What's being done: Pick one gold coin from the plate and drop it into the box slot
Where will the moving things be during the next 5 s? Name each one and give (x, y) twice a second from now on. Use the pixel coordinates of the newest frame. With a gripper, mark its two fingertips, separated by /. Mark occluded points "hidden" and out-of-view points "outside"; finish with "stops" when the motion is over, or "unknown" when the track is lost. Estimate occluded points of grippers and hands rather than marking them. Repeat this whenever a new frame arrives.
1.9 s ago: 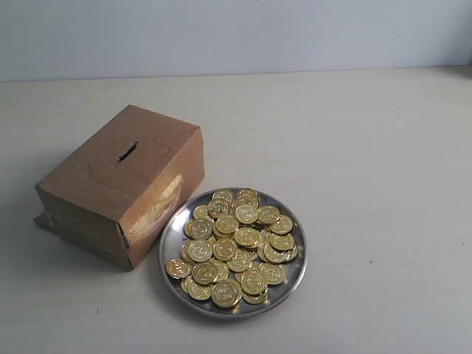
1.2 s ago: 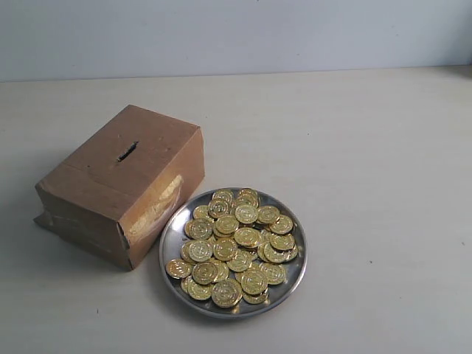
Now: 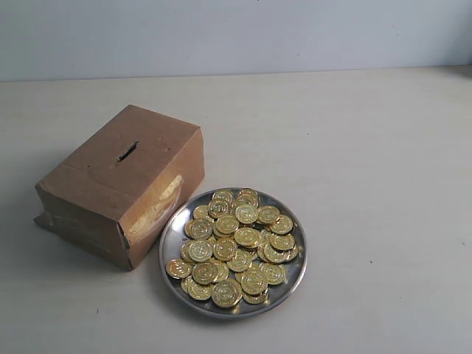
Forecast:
robot's right gripper: outside outside (353, 182)/(354, 182) (285, 193)/(286, 192) (270, 237)/(276, 225) (234, 238)/(244, 210) (235, 247)/(248, 213) (237, 248)/(254, 217) (240, 247)/(258, 218) (244, 247)/(257, 225) (243, 247)/(257, 223)

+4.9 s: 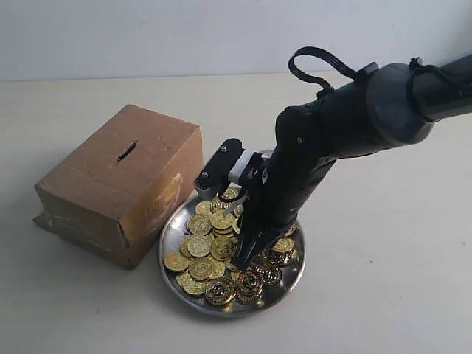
robot's left gripper: outside outside outside outside outside outside outside outside (11, 234)/(22, 215) (100, 229)/(112, 208) (198, 221)/(215, 204)
robot's right gripper: (247, 245)/(256, 230) (236, 240)/(252, 215) (234, 240)/(250, 215) (235, 239)/(249, 218) (238, 226)/(253, 203) (209, 239)/(219, 207) (211, 263)/(219, 227) (214, 253)/(221, 217) (214, 252)/(221, 216) (212, 249)/(219, 214) (209, 244)/(216, 209)

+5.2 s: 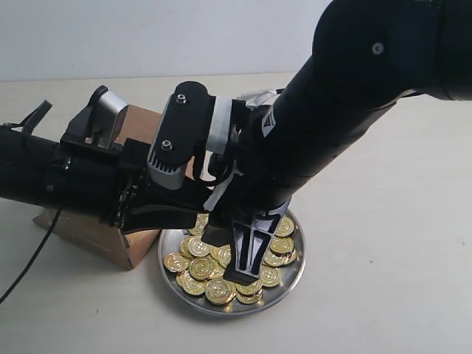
gold coin: hidden hidden hidden hidden hidden hidden (186, 186) (136, 134) (128, 150) (128, 150) hidden
robot's left gripper: (203, 221)/(221, 204) (203, 216)/(222, 194) (202, 215)/(220, 195) (205, 210)/(214, 201) (211, 201)/(212, 200) (209, 204)/(210, 203) (205, 180)/(206, 179) (134, 131)/(136, 132) (130, 143)/(131, 143) stops
robot's right gripper: (209, 243)/(216, 208) (205, 237)/(213, 203) (191, 224)/(202, 191) (184, 220)/(196, 187) (182, 214)/(195, 181) (179, 214)/(195, 174) (209, 187)/(209, 187) (247, 214)/(247, 214) stops

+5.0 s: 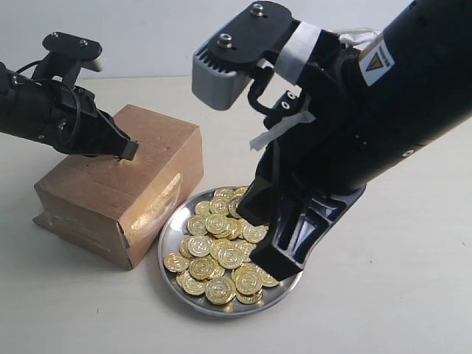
robot's left gripper: (130, 144)/(131, 145) (121, 143)/(143, 153) (54, 5)/(85, 16) outside stops
robot's right gripper: (246, 215)/(246, 214) (245, 215)/(246, 215) (245, 215)/(245, 214) (245, 213)/(245, 213) (375, 40)/(376, 40) outside stops

